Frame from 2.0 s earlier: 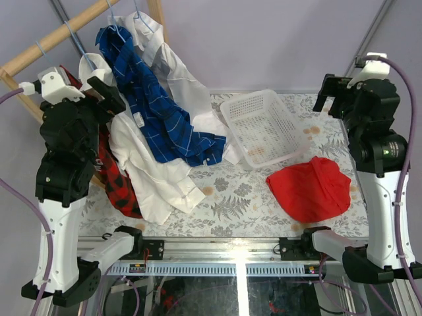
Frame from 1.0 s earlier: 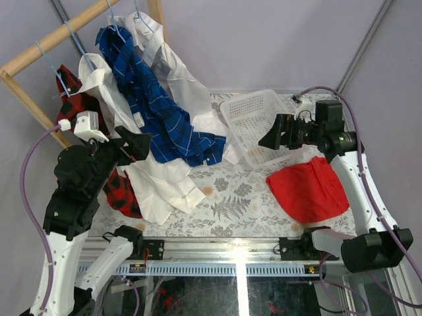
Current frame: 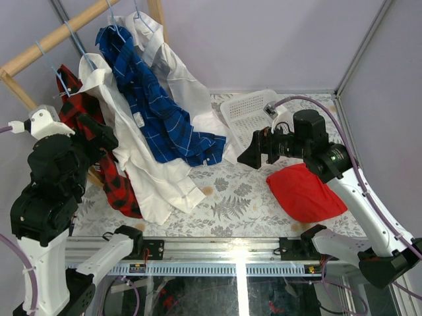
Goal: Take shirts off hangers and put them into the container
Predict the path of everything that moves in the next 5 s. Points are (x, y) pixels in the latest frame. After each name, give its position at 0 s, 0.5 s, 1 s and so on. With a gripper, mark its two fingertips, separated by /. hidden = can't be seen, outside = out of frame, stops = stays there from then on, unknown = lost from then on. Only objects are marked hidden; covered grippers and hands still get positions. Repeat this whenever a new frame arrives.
red and black plaid shirt: (102, 145) (102, 145) (102, 145) (100, 144) (96, 142) (95, 142) (99, 143) (98, 142) (92, 140) (94, 141) (98, 141)
light blue wire hanger: (71, 95) (71, 95) (71, 95) (69, 94) (65, 91) (64, 90) (68, 92) (67, 92) (62, 88) (64, 90) (68, 93)
robot's left gripper: (81, 144)/(107, 127) (81, 145)/(108, 128) (69, 139)/(97, 121) (39, 145)/(65, 124) (44, 127)/(69, 109) (42, 122)/(68, 106) (43, 124)/(69, 107) (53, 127)/(79, 109) (36, 121)/(61, 101) (45, 123)/(70, 103) (75, 131)/(85, 123)

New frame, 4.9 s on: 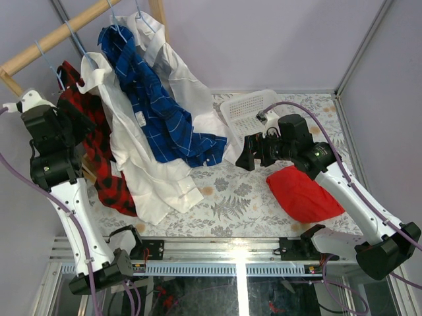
red and black plaid shirt: (98, 142) (98, 139) (98, 134) (114, 139) (130, 144) (138, 151) (138, 160) (143, 169) (152, 176) (178, 179) (238, 174)
light blue wire hanger: (69, 93) (65, 92) (65, 91) (89, 96) (113, 102) (127, 114) (132, 132) (139, 145) (149, 155) (178, 154) (247, 131)
cream white shirt: (139, 149) (139, 149) (141, 149) (149, 146) (156, 143) (157, 139) (153, 134) (150, 129) (147, 125) (144, 119) (140, 111)
robot's left gripper: (68, 131)/(83, 119) (85, 122)/(85, 122) (89, 123)/(89, 123) (114, 111)/(114, 111) (149, 119)/(149, 119) (147, 146)/(147, 146) (149, 177)/(149, 177) (148, 182)/(148, 182) (142, 184)/(156, 188) (124, 178)/(144, 187) (121, 163)/(142, 172)
robot's right gripper: (236, 163)/(253, 156) (236, 162)/(253, 156) (236, 161)/(253, 155) (232, 158)/(247, 152) (231, 157)/(246, 152) (213, 155)/(228, 145) (164, 159)/(182, 148) (122, 154)/(145, 147) (138, 157)/(141, 157) (185, 166)/(186, 164) (259, 136)/(260, 134)

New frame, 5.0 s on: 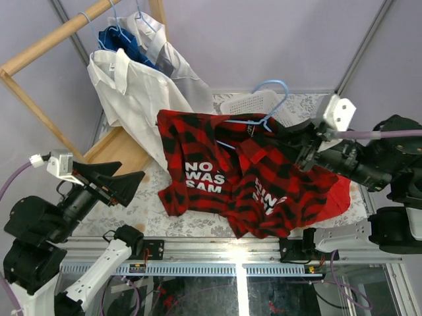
red and black plaid shirt: (243, 174) (233, 204) (231, 212) (231, 213) (231, 213) (230, 213) (223, 213) (216, 213) (210, 213) (203, 213) (196, 213)
light blue wire hanger: (252, 129) (222, 173) (209, 186) (205, 187) (205, 186) (203, 185) (193, 185) (182, 185) (172, 185) (161, 185) (151, 186)
plain red shirt: (310, 189) (310, 189) (310, 189) (310, 189) (310, 189) (310, 189) (312, 188) (313, 187) (315, 187) (317, 186) (318, 185)
cream white shirt: (140, 111) (146, 116) (148, 117) stops
robot's left gripper: (123, 163)/(143, 171) (151, 162)/(168, 170) (181, 167)/(186, 172) (191, 168)/(194, 170) (206, 173)/(209, 175) (200, 167)/(206, 170) (200, 167)/(200, 167) (167, 157)/(167, 157) (151, 160)/(151, 160) (147, 163)/(147, 163) (148, 164)/(148, 164)
robot's right gripper: (257, 136)/(258, 134) (227, 182)/(228, 180) (211, 190)/(212, 188) (207, 190)/(208, 189) (207, 189)/(208, 188) (208, 188)/(208, 187) (206, 189)/(212, 180) (231, 135)/(255, 127) (250, 156)/(273, 155) (273, 152)/(296, 161) (277, 180)/(294, 192)

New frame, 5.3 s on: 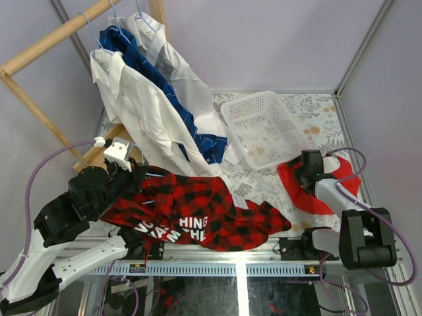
red and black plaid shirt: (193, 213) (193, 212) (194, 212) (194, 212) (195, 212) (197, 209) (198, 209) stops
light blue wire hanger: (145, 186) (150, 185) (154, 184) (158, 184) (163, 183) (167, 180) (171, 178) (174, 178) (174, 181) (173, 180) (179, 179)
plain red shirt: (319, 185) (323, 185) (327, 185) (331, 185) (336, 185) stops
white plastic basket: (265, 130) (269, 129) (272, 128) (276, 128) (280, 127) stops
robot's left gripper: (147, 165)/(147, 165) (144, 166)/(144, 166) (147, 166)/(147, 166) (155, 167)/(155, 167) (168, 163)/(168, 163) (173, 157)/(173, 157) (177, 153)/(177, 153) (181, 157)/(181, 157) (179, 158)/(179, 158) (175, 159)/(175, 159) (169, 160)/(169, 160)
robot's right gripper: (292, 168)/(304, 185) (312, 159)/(324, 178) (273, 129)/(289, 139) (259, 123)/(278, 128) (276, 126)/(296, 130) (223, 149)/(233, 138) (200, 179)/(213, 165) (211, 169)/(213, 167) (217, 170)/(217, 170) (219, 167)/(219, 167) (244, 159)/(245, 159)

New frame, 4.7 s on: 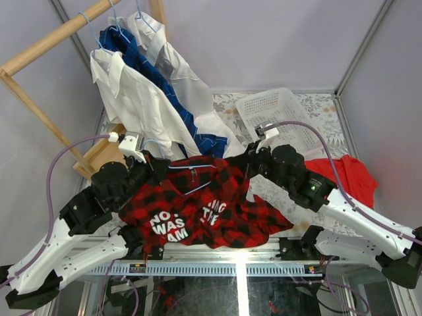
light blue wire hanger: (173, 178) (183, 180) (179, 180) (182, 187) (188, 185) (194, 180) (203, 168) (209, 154) (180, 137) (120, 111) (95, 90)
robot's left gripper: (169, 160)/(169, 160) (172, 163)/(172, 163) (169, 163)/(169, 163) (179, 172)/(179, 172) (177, 170)/(178, 170) (164, 168)/(186, 176) (145, 171)/(168, 166) (153, 176)/(172, 171) (155, 183)/(174, 174) stops
robot's right gripper: (232, 158)/(232, 158) (243, 165)/(243, 165) (242, 166)/(260, 159) (217, 189)/(225, 168) (222, 198)/(222, 198) (234, 198)/(234, 198) (245, 194)/(245, 194) (256, 190)/(256, 190) (227, 162)/(227, 162) (164, 142)/(164, 142) (133, 125)/(133, 125)

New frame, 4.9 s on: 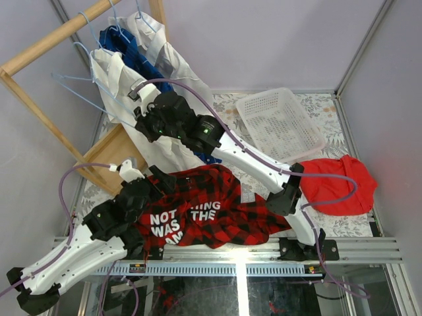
light blue wire hanger: (94, 88) (103, 102) (128, 99) (131, 108) (133, 117) (135, 118) (129, 105) (113, 96) (97, 91) (87, 86) (87, 85)
robot's left gripper: (156, 186)/(174, 177) (146, 175)/(161, 165) (140, 162)/(145, 150) (168, 156)/(170, 150) (173, 155)/(173, 146) (172, 151)/(172, 151) (158, 134)/(158, 134) (146, 122)/(146, 122) (134, 110)/(134, 110) (113, 97)/(113, 97) (116, 104)/(114, 103)
robot's right gripper: (135, 127)/(135, 127) (142, 135)/(142, 135) (171, 141)/(171, 141) (172, 148)/(172, 148) (176, 152)/(176, 152) (174, 164)/(179, 157) (192, 172)/(205, 153) (209, 172)/(224, 154) (208, 174)/(224, 156) (208, 179)/(224, 162) (205, 180)/(222, 163)

